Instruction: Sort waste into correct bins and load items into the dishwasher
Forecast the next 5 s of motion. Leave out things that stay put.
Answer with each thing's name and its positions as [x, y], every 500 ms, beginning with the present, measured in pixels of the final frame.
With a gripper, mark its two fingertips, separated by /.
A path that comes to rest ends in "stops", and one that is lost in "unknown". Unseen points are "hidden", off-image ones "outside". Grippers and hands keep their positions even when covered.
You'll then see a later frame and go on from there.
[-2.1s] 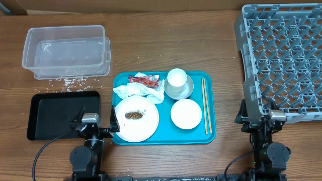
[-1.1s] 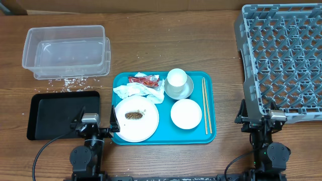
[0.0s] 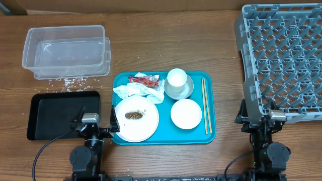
small white bowl: [186, 114] [186, 114] [186, 114] [186, 114] [186, 114] [186, 114] [186, 114] [188, 116] [197, 109] [205, 97] hidden
robot's right gripper: [243, 100]/[271, 102] [243, 100]/[271, 102] [236, 100]/[262, 96] [237, 119]/[247, 99] [231, 90]/[250, 87] [175, 107]/[199, 101] [164, 120]/[182, 115] [170, 124]/[179, 121] [179, 122]/[179, 122] [247, 43]/[247, 43] outside

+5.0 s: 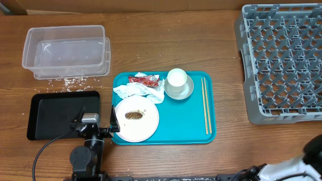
robot's right gripper: outside outside outside outside outside outside outside [193, 49]/[209, 53] [161, 80]/[173, 79] [166, 83]/[173, 83] [171, 68]/[171, 68]

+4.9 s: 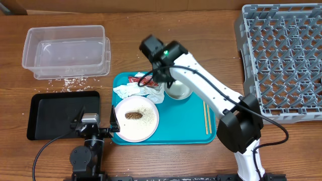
white cup: hidden [285, 24] hidden [317, 32] [313, 34] [308, 35] [310, 44] [311, 49] [312, 51] [313, 54] [313, 54]
robot's right gripper: [170, 76]/[170, 76] [283, 17]/[283, 17] outside outside outside [318, 36]/[318, 36] outside outside [309, 38]/[310, 39] outside outside

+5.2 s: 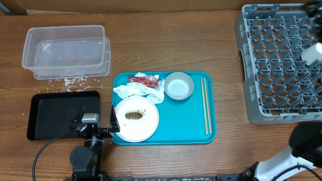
grey bowl: [179, 86] [179, 86] [179, 86] [180, 86] [187, 81] [280, 51] [305, 55] [298, 59] [297, 62] [305, 59] [306, 58]
robot's right gripper: [297, 7]/[310, 28] [196, 59]/[218, 61] [167, 99]/[183, 90] [170, 101]/[178, 97] [179, 85]/[179, 85] [271, 42]/[272, 42] [307, 44]/[307, 44] [295, 46]/[295, 46] [296, 51]/[296, 51] [320, 52]/[320, 52] [315, 45]/[315, 45]

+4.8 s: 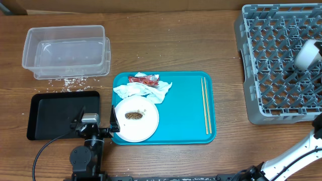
grey bowl: [307, 55] [307, 63] [309, 71] [311, 79] [310, 82] stops
robot's right gripper: [316, 43]/[316, 43] [314, 50]/[314, 51] outside outside outside outside outside outside [307, 36]/[313, 47] [185, 75]/[208, 73] [147, 103]/[166, 92]

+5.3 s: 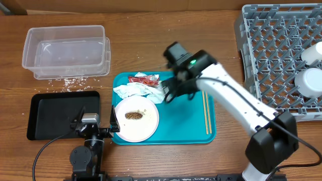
wooden chopstick: [204, 106] [204, 106] [204, 106] [204, 106] [201, 107] [239, 53] [264, 34] [258, 54] [256, 59] stops
robot's right gripper: [171, 94]/[195, 87] [197, 90]/[208, 90] [200, 99]/[207, 99] [199, 102]/[205, 102] [200, 106]/[200, 106] [239, 42]/[239, 42] [268, 27]/[269, 27] [254, 43]/[267, 44] [222, 64]/[230, 67] [199, 93]/[210, 93] [201, 98]/[210, 99]

